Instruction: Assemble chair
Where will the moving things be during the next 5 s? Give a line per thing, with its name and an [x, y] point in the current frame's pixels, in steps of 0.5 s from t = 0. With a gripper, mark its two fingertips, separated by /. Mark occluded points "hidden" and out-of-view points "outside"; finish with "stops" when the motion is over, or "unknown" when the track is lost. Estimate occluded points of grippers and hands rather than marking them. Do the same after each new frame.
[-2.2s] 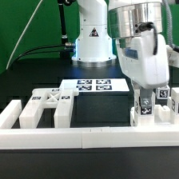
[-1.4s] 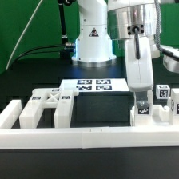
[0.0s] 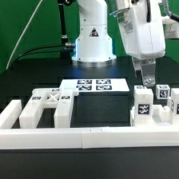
gripper: [142, 79]/[149, 84] [142, 74]/[153, 78] [142, 75]/[153, 79] [135, 73]/[158, 74] [131, 75]/[162, 74] [117, 80]/[151, 79] [116, 93]/[149, 93] [121, 120]/[153, 121] [121, 122]/[151, 123] [132, 123]/[137, 123] [133, 123]/[136, 123]

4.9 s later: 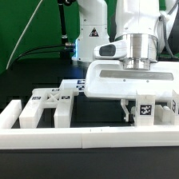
white chair seat with legs: [158, 116] [157, 116] [152, 116] [150, 116] [150, 116] [150, 116] [150, 116] [149, 115] [146, 108] [145, 97] [145, 85]
white chair leg: [145, 109] [144, 108] [137, 108] [135, 107] [135, 107] [135, 107] [135, 107] [134, 107] [131, 98] [130, 89] [131, 81]
gripper: [133, 123]/[136, 123] [131, 121]/[134, 121] [126, 89]/[126, 89] [123, 92]/[125, 92] [102, 101]/[133, 101] [106, 118]/[138, 119] [111, 121]/[136, 121] [123, 121]/[125, 121] [122, 119]/[124, 119] [117, 88]/[118, 87] [117, 84]/[118, 84]

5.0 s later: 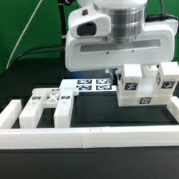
white chair seat with legs: [145, 85] [134, 87] [120, 91] [110, 96] [107, 99] [105, 100] stops
white chair leg: [131, 81] [120, 87] [105, 96] [94, 103] [91, 108] [88, 111] [85, 113] stops
gripper: [117, 84]/[118, 84] [108, 84]/[109, 83] [92, 83]/[93, 83] [88, 88]/[89, 88] [83, 96]/[84, 96] [80, 97]/[86, 97] [69, 97]/[97, 97] [68, 97]/[97, 97] [59, 84]/[90, 85] [40, 62]/[72, 60] [38, 76]/[67, 75]

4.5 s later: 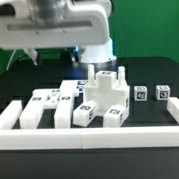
gripper: [40, 62]/[72, 60] [38, 76]/[67, 75] [42, 85]/[72, 84] [49, 94]/[78, 94] [61, 99]/[92, 99] [51, 93]/[82, 91] [37, 103]/[66, 101] [41, 107]/[71, 106] [47, 106]/[77, 105] [45, 106]/[75, 105] [44, 106]/[73, 105]

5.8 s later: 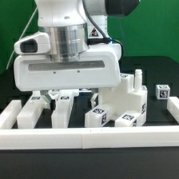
white chair backrest: [49, 105] [49, 105] [49, 105] [49, 105] [50, 105] [49, 96] [49, 77] [53, 63] [69, 59] [89, 55] [105, 50]
gripper: [55, 105]/[87, 104] [46, 104]/[76, 103] [48, 111]/[78, 110] [54, 111]/[72, 110] [57, 111]/[69, 110] [56, 101]/[69, 100] [57, 74]/[71, 72] [60, 63]/[74, 62] [85, 61]/[99, 61] [90, 55]/[103, 55] [106, 52]/[118, 54]

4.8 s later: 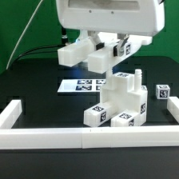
white chair backrest: [104, 50] [107, 51] [117, 54] [124, 59] [128, 60] [127, 60] [127, 60] [128, 60] [128, 60] [129, 60] [130, 59]
gripper: [103, 53]/[116, 54] [105, 54]/[118, 56] [118, 55]/[132, 57] [125, 61]/[139, 63] [130, 62]/[143, 63] [128, 62]/[142, 63] [129, 62]/[143, 63] [131, 61]/[145, 62] [130, 61]/[144, 62] stops

